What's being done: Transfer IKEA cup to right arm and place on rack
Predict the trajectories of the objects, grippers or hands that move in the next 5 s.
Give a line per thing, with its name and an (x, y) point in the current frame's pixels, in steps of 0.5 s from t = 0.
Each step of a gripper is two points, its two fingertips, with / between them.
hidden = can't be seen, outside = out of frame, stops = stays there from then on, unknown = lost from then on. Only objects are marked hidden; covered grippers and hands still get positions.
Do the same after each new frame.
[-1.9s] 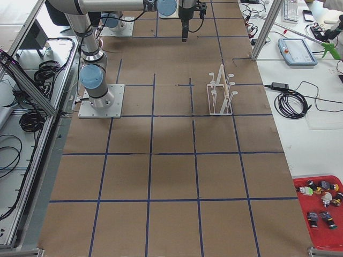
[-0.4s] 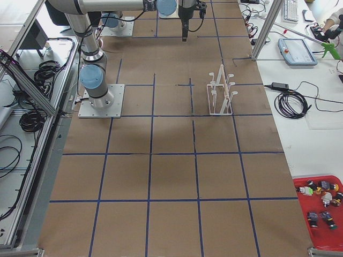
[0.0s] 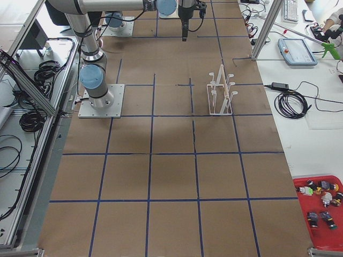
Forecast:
robot's left gripper: outside outside outside outside/(179, 3) (180, 3)/(180, 8) (179, 7)/(179, 12) (179, 8)/(179, 13) (180, 9)/(180, 13) (181, 10)/(181, 10) outside outside
robot's right gripper: (185, 30)/(184, 41) (185, 30)/(184, 41) (185, 30)/(184, 41) (185, 30)/(184, 41) (185, 30)/(184, 41) (185, 30)/(184, 41) (185, 31)/(184, 41) (190, 30)/(189, 41) (201, 28)/(197, 40) (206, 23)/(201, 37) (206, 18)/(201, 33)

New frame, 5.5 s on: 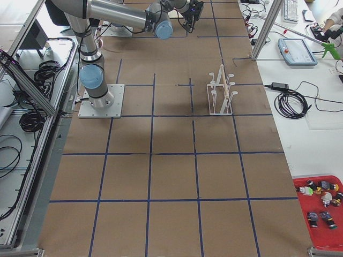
white cup: hidden hidden hidden (207, 10) (202, 12) (200, 13) stops
robot's left gripper: outside (207, 1)/(207, 1) (209, 7)/(208, 7) (203, 10)/(203, 10) (198, 11)/(198, 12) (195, 14)/(195, 14) stops
robot's right gripper: (199, 14)/(194, 29) (198, 13)/(193, 27) (200, 11)/(195, 26) (200, 12)/(196, 26) (201, 17)/(197, 31) (202, 18)/(196, 30) (202, 17)/(196, 29) (203, 16)/(197, 27) (203, 13)/(197, 25) stops

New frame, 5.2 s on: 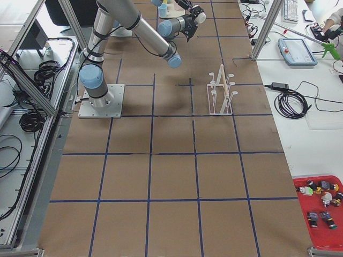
white cup: (199, 15) (199, 15) (199, 15) (199, 15) (203, 17) (210, 25) (217, 34) (224, 42) (231, 52) (238, 62) (237, 68)
robot's left gripper: (195, 13)/(194, 13) (195, 13)/(194, 13) (197, 12)/(194, 11) (197, 10)/(190, 8) (190, 6)/(185, 5) (190, 2)/(188, 1) outside/(192, 0) outside outside outside outside
robot's right gripper: (203, 12)/(198, 23) (204, 11)/(199, 20) (204, 10)/(200, 19) (204, 10)/(200, 19) (205, 11)/(201, 19) (213, 21)/(212, 31) (219, 29)/(221, 39) (228, 41)/(230, 49) (237, 52)/(239, 60) (242, 59)/(244, 67) (242, 64)/(243, 72)

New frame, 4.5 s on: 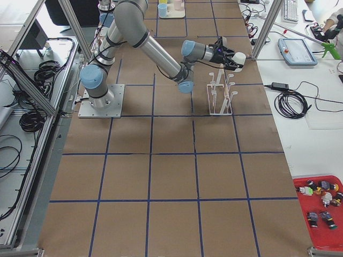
white cup: (238, 62) (237, 67) (234, 72) (232, 78) (230, 81) stops
robot's left gripper: outside outside outside outside outside outside outside/(164, 0) (163, 5)/(164, 10) (163, 9)/(163, 14) (162, 11)/(162, 13) (165, 7)/(165, 7)
robot's right gripper: (242, 58)/(244, 66) (242, 64)/(243, 71) (241, 66)/(242, 74) (240, 65)/(241, 75) (239, 63)/(240, 75) (241, 54)/(243, 66) (236, 32)/(240, 44) (225, 13)/(231, 25) (217, 9)/(222, 23) (214, 15)/(216, 30) (213, 18)/(213, 33)

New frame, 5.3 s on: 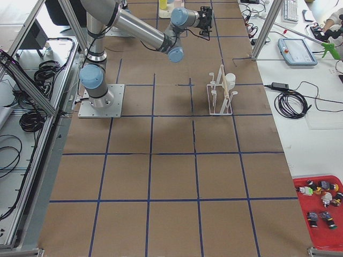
light blue cup: hidden hidden hidden hidden hidden (213, 7) (210, 9) (206, 11) stops
robot's left gripper: outside outside outside outside (214, 2)/(214, 2) (206, 12)/(206, 12) (199, 11)/(199, 11) (200, 13)/(200, 13) stops
robot's right gripper: (212, 15)/(211, 31) (212, 13)/(210, 29) (212, 13)/(210, 29) (212, 14)/(210, 30) (212, 14)/(210, 30) (213, 14)/(210, 30) (213, 13)/(210, 29) (210, 7)/(204, 22) (209, 11)/(202, 24) (209, 13)/(201, 25) (208, 11)/(199, 22)

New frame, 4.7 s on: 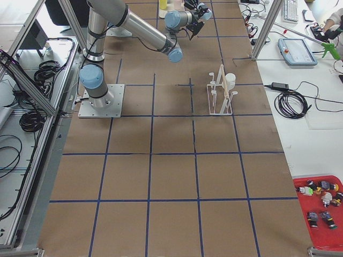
light blue cup: (205, 12) (204, 13) (204, 13) (204, 14) (205, 14) (205, 14) (205, 14) (210, 18) (215, 23) (222, 31) (230, 44)
robot's left gripper: (200, 14)/(200, 14) (200, 14)/(199, 15) (199, 15)/(199, 15) (200, 16)/(199, 16) (200, 17)/(199, 17) (201, 14)/(198, 15) (200, 8)/(193, 11) outside/(189, 2) outside outside outside
robot's right gripper: (208, 12)/(200, 24) (208, 10)/(199, 20) (209, 10)/(201, 20) (209, 10)/(201, 20) (208, 10)/(202, 19) (208, 10)/(202, 19) (208, 11)/(202, 19) (210, 12)/(203, 20) (216, 17)/(210, 26) (223, 25)/(222, 36) (232, 35)/(234, 46)

